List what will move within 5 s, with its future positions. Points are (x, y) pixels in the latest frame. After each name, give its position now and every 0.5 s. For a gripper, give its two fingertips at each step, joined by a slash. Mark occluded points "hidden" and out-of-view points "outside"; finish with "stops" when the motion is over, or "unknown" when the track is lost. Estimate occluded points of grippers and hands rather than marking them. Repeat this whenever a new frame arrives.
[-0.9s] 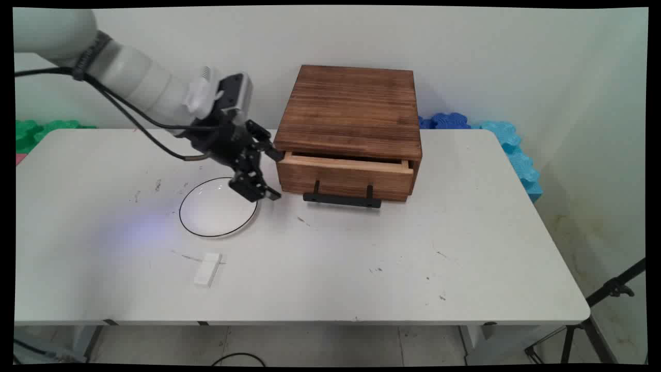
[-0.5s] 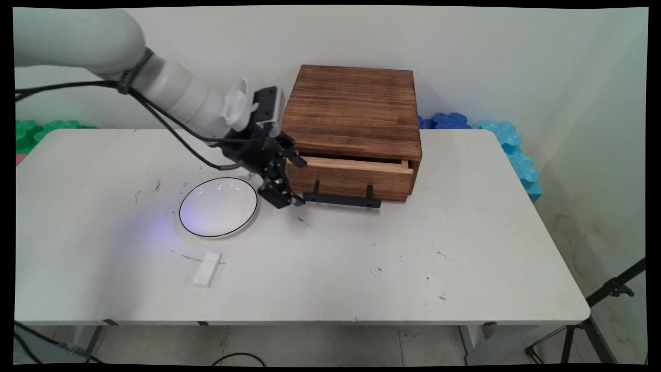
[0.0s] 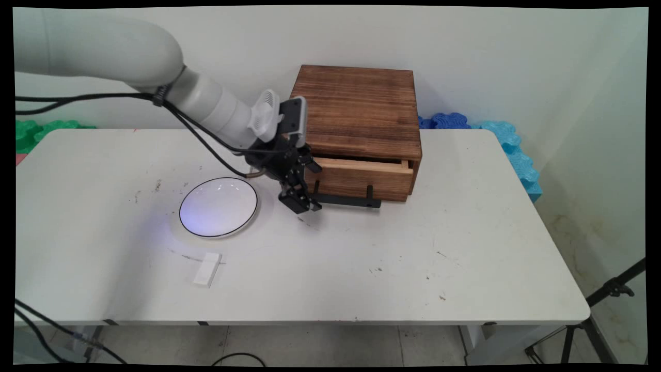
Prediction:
wooden drawer with black handle: (349, 141) (349, 141) (349, 141) (349, 141) (349, 142) (349, 145) (348, 153) (347, 162) (346, 172) (345, 183) (345, 192)
metal fork: hidden hidden hidden hidden hidden hidden (335, 176) (334, 183) (332, 194) (331, 206) (330, 216)
black robot gripper: (320, 170)/(319, 209) (329, 176)/(329, 214) (334, 184)/(335, 220) (337, 190)/(338, 226) (339, 196)/(340, 232) (339, 203)/(340, 239) (337, 214)/(338, 252) (334, 227)/(335, 268) (331, 242)/(330, 285) (327, 256)/(326, 303) (326, 269)/(324, 319)

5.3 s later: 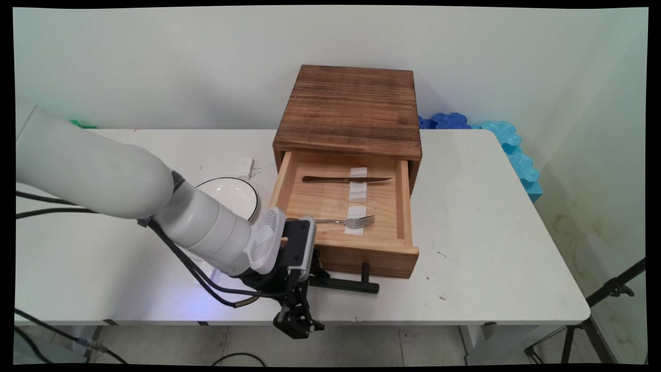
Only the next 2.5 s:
wooden drawer with black handle: (345, 196) (344, 202) (344, 207) (343, 212) stops
metal fork: (329, 221) (329, 227) (328, 233) (327, 239) stops
metal table knife: (346, 180) (345, 184) (345, 189) (344, 193) stops
black robot gripper: (326, 276)/(323, 328) (327, 284)/(323, 338) (327, 293)/(323, 348) (327, 300)/(322, 357) (327, 304)/(321, 362) (326, 306)/(320, 364)

